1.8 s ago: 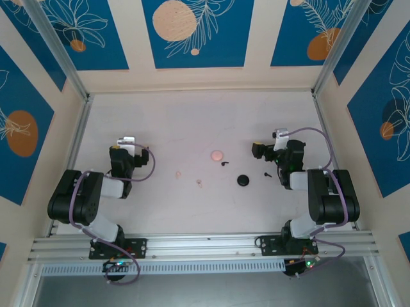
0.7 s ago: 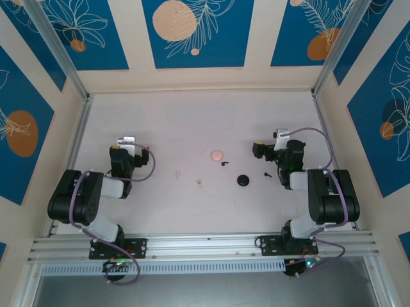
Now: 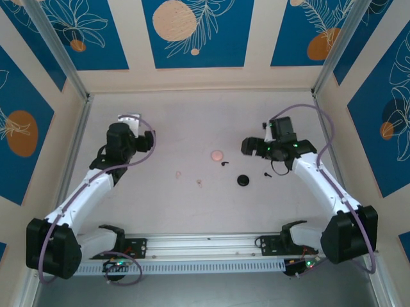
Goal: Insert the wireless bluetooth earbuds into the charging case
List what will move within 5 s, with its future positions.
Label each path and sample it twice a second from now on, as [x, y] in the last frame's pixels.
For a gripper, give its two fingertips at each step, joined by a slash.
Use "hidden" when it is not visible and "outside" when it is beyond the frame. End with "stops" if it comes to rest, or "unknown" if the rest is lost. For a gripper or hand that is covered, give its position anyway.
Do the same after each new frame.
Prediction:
black charging case: [243, 180] [243, 180] [243, 180] [244, 181] [245, 181] [226, 166] [210, 157] [205, 159] [205, 161] [208, 166] [210, 172]
robot's left gripper: [133, 129]/[150, 131] [148, 158]/[162, 159] [149, 160]/[163, 161] [149, 161]/[163, 162] [151, 162]/[164, 163] [177, 158]/[184, 164] [196, 158]/[200, 167] [201, 157]/[204, 165] [202, 159]/[203, 161] [206, 169]/[206, 171] [208, 174]/[208, 176]
robot's right gripper: [246, 147]/[267, 150] [236, 174]/[253, 177] [236, 176]/[252, 177] [237, 179]/[251, 179] [240, 181]/[251, 182] [221, 160]/[229, 162] [204, 155]/[210, 157] [200, 156]/[206, 158] [200, 156]/[206, 158] [216, 160]/[223, 155] [227, 177]/[229, 166]

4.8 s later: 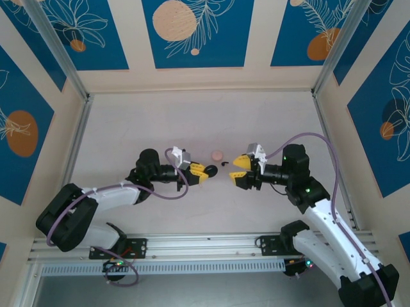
black charging case: [210, 171] [211, 173] [211, 173] [211, 173] [209, 175] [204, 177] stops
robot's left gripper: [207, 173]/[207, 175] [208, 174]/[208, 176] [208, 173]/[208, 176] [207, 170]/[208, 180] [205, 174]/[205, 184] stops
robot's right gripper: [229, 174]/[233, 163] [221, 178]/[221, 167] [214, 173]/[213, 168] [214, 175]/[214, 172] [211, 175]/[211, 171] [207, 177]/[207, 174] [207, 177]/[206, 168] [212, 163]/[213, 154] [227, 165]/[228, 156] [228, 164]/[227, 157] [226, 165]/[225, 159]

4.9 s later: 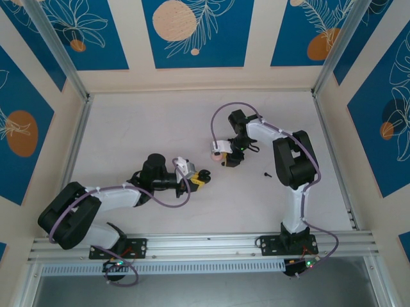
black charging case: [204, 177] [203, 177] [203, 176] [204, 173] [207, 166] [209, 160] [209, 158] [208, 157] [208, 157] [206, 158] [199, 159]
black earbud: [224, 163] [224, 163] [223, 162] [222, 161] [222, 156] [217, 158] [211, 156] [209, 155] [210, 155] [212, 156] [215, 161]
robot's left gripper: [203, 180]/[204, 183] [203, 180]/[204, 183] [203, 181]/[203, 183] [203, 177]/[204, 180] [208, 169]/[209, 172] [211, 162]/[211, 165] [211, 162]/[212, 164] [211, 159]/[211, 162] [210, 160]/[211, 162] [208, 161]/[209, 164] [199, 161]/[201, 163]
robot's right gripper: [226, 165]/[225, 159] [224, 166]/[223, 160] [224, 164]/[223, 162] [223, 163]/[223, 161] [223, 157]/[224, 155] [219, 158]/[220, 156] [211, 156]/[211, 154] [209, 155]/[210, 152] [210, 155]/[210, 154] [214, 154]/[214, 154] [218, 160]/[218, 160]

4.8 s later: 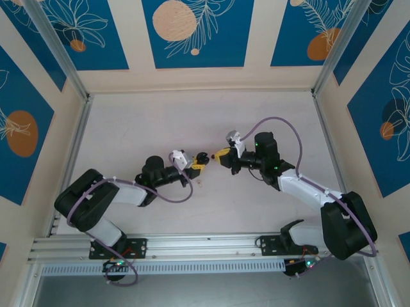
black charging case: [202, 159] [195, 158] [189, 157] [188, 158] [186, 159] [184, 159] [184, 159] [184, 159] [186, 160] [195, 164] [204, 168]
black earbud: [213, 157] [218, 170] [222, 181] [223, 184] [223, 184] [223, 184] [224, 184] [224, 184] [224, 184] hidden hidden
robot's left gripper: [203, 162]/[204, 165] [194, 159]/[196, 161] [189, 160]/[191, 162] [188, 161]/[190, 163] [186, 162]/[188, 164] [184, 163]/[186, 165] [183, 163]/[186, 165] [183, 163]/[186, 165] [185, 164]/[187, 166] [197, 171]/[199, 173] [206, 172]/[207, 175]
robot's right gripper: [216, 156]/[216, 155] [221, 170]/[221, 169] [224, 181]/[224, 181] [226, 186]/[230, 186] [231, 173]/[236, 174] [220, 175]/[227, 176] [219, 181]/[226, 182] [221, 182]/[226, 183] [222, 182]/[226, 183] [222, 172]/[226, 172] [221, 162]/[224, 162]

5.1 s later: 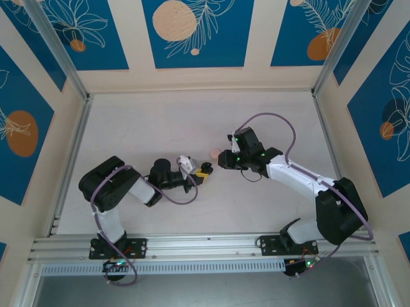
robot's right gripper: [220, 161]/[223, 161] [210, 156]/[213, 155] [206, 162]/[209, 161] [206, 164]/[209, 162] [205, 166]/[210, 164] [209, 161]/[215, 159] [238, 156]/[245, 157] [262, 167]/[271, 170] [262, 169]/[271, 171] [258, 173]/[268, 176] [262, 168]/[272, 170]

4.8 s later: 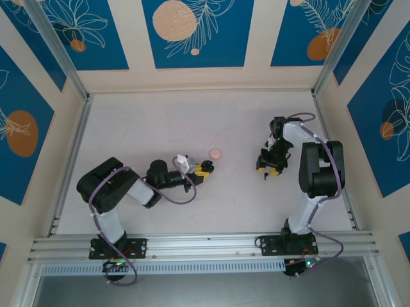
black charging case: [207, 167] [207, 167] [207, 167] [207, 167] [208, 172] [209, 177] [209, 176] [209, 175] stops
black earbud: [208, 169] [208, 169] [208, 169] [208, 169] [209, 174] [210, 178] [210, 178] [211, 177] hidden hidden hidden
black earbud: [265, 176] [265, 176] [266, 176] [266, 176] [246, 173] [225, 169] hidden hidden hidden hidden hidden
robot's left gripper: [208, 170]/[209, 173] [208, 170]/[209, 173] [208, 170]/[209, 173] [208, 170]/[209, 173] [209, 174]/[210, 177] [210, 179]/[210, 182] [210, 179]/[211, 182] [210, 179]/[211, 181] [211, 176]/[212, 179] stops
robot's right gripper: [260, 172]/[270, 174] [263, 172]/[271, 173] [263, 174]/[269, 175] [264, 174]/[269, 175] [252, 172]/[256, 172] [226, 166]/[230, 166] [215, 167]/[219, 167] [213, 170]/[218, 169] [212, 172]/[216, 171] [215, 165]/[220, 164] [214, 163]/[218, 162]

